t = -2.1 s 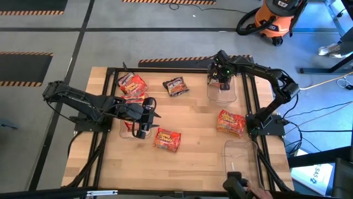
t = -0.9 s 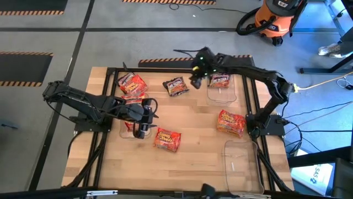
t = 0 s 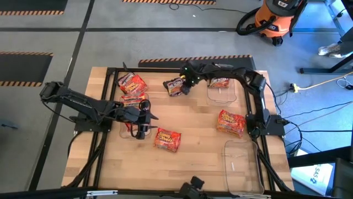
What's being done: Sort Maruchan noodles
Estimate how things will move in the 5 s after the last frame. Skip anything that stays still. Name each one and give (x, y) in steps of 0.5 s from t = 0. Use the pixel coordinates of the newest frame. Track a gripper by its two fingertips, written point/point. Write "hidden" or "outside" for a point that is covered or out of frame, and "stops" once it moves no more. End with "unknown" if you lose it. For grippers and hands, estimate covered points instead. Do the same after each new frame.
black noodle packet: (176, 87) (175, 101) (174, 109) (174, 109) (174, 110) (175, 110) (177, 110) (177, 111) (177, 111) (177, 111) (179, 106)
robot's left gripper: (158, 120)/(158, 127) (159, 119)/(158, 126) (166, 119)/(165, 126) (170, 111)/(172, 116) (168, 109)/(170, 114) (167, 109)/(169, 115) (172, 113)/(173, 119) stops
robot's right gripper: (182, 87)/(183, 85) (182, 103)/(182, 103) (181, 95)/(181, 95) (177, 97)/(178, 93) (184, 105)/(185, 101) (185, 104)/(185, 100) (178, 100)/(180, 95) (178, 107)/(180, 102) (175, 113)/(177, 108) (173, 113)/(175, 109) (176, 109)/(176, 106)

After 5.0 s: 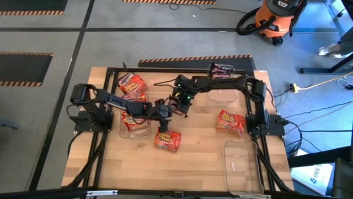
black noodle packet: (179, 106) (196, 92) (217, 82) (219, 84) stops
robot's left gripper: (170, 114)/(171, 120) (169, 113)/(170, 119) (170, 113)/(170, 119) (170, 113)/(171, 119) (170, 113)/(171, 119) (170, 115)/(171, 121) (170, 115)/(171, 121) (170, 115)/(171, 121) (170, 109)/(171, 115) (149, 81)/(153, 86) (124, 71)/(130, 73)
robot's right gripper: (176, 109)/(176, 106) (194, 95)/(194, 92) (218, 84)/(218, 80) (217, 88)/(217, 85) (217, 88)/(217, 85) (218, 87)/(218, 83) (220, 86)/(220, 80) (220, 81)/(221, 75) (200, 89)/(201, 83) (185, 108)/(186, 102) (183, 110)/(183, 104)

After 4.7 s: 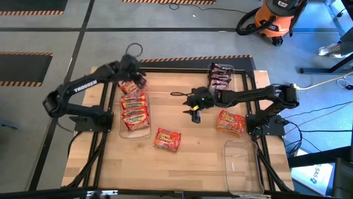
black noodle packet: (129, 82) (129, 82) (131, 82) (134, 82) (137, 82) (141, 80) (146, 78) (160, 81) (172, 88) (176, 90) (178, 95)
red noodle packet: (133, 85) (133, 85) (137, 87) (140, 89) (142, 90) (145, 90) (148, 90) (155, 95) (158, 99) (159, 100) (160, 102)
robot's left gripper: (138, 74)/(142, 78) (123, 74)/(128, 76) (130, 80)/(133, 82) (144, 77)/(147, 79) (156, 82)/(158, 84) (133, 78)/(136, 80) (141, 80)/(144, 82) (161, 81)/(163, 83) (177, 91)/(178, 94) (176, 87)/(178, 90) (174, 92)/(176, 95)

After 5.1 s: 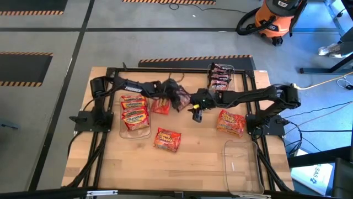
black noodle packet: (180, 98) (180, 114) (180, 114) (181, 115) (183, 117) (183, 119) (182, 119) (184, 120) stops
red noodle packet: (161, 104) (161, 113) (159, 106) (155, 101) (153, 99) (153, 99) (153, 99) (154, 99) stops
robot's left gripper: (176, 97)/(178, 99) (177, 108)/(179, 111) (169, 111)/(170, 114) (175, 105)/(176, 108) (178, 116)/(179, 120) (177, 118)/(178, 122) (174, 116)/(175, 120) (175, 118)/(176, 121) (178, 120)/(179, 124) (175, 118)/(176, 122) (175, 121)/(176, 125)
robot's right gripper: (188, 110)/(189, 104) (188, 107)/(190, 101) (187, 109)/(191, 100) (189, 115)/(193, 107) (191, 123)/(196, 116) (194, 126)/(199, 119) (189, 124)/(195, 121) (185, 123)/(190, 121) (183, 121)/(187, 119) (185, 123)/(189, 121) (185, 123)/(189, 121)

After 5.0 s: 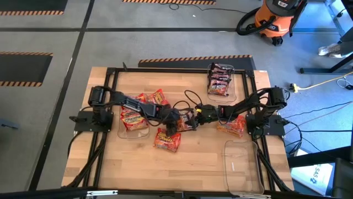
black noodle packet: (186, 119) (186, 119) (188, 121) (188, 120) (189, 117) (199, 104) (211, 90) (217, 86) (219, 88) (220, 89) (220, 90)
robot's left gripper: (175, 121)/(176, 125) (178, 121)/(179, 125) (183, 122)/(183, 126) (183, 121)/(183, 125) (176, 119)/(177, 123) (176, 120)/(176, 124) (176, 124)/(176, 128) stops
robot's right gripper: (185, 123)/(189, 121) (182, 122)/(186, 119) (182, 124)/(185, 120) (183, 124)/(185, 122) (184, 123)/(185, 120) (195, 109)/(195, 105) (212, 91)/(213, 87) (222, 84)/(223, 79) (221, 90)/(221, 86) (219, 94)/(219, 91) (217, 97)/(216, 93)

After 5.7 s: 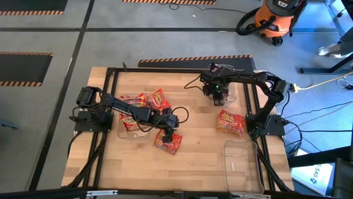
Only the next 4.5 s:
robot's left gripper: (176, 126)/(177, 130) (176, 126)/(176, 130) (176, 126)/(176, 130) (176, 127)/(176, 131) (175, 128)/(176, 132) (171, 145)/(171, 150) (166, 144)/(168, 148) (168, 146)/(169, 150) stops
robot's right gripper: (216, 98)/(216, 94) (220, 97)/(219, 89) (219, 95)/(219, 88) (220, 97)/(221, 89) (204, 119)/(206, 111) (187, 137)/(189, 130) (182, 138)/(185, 131) (179, 137)/(182, 128) (174, 142)/(178, 135) (172, 146)/(175, 140)

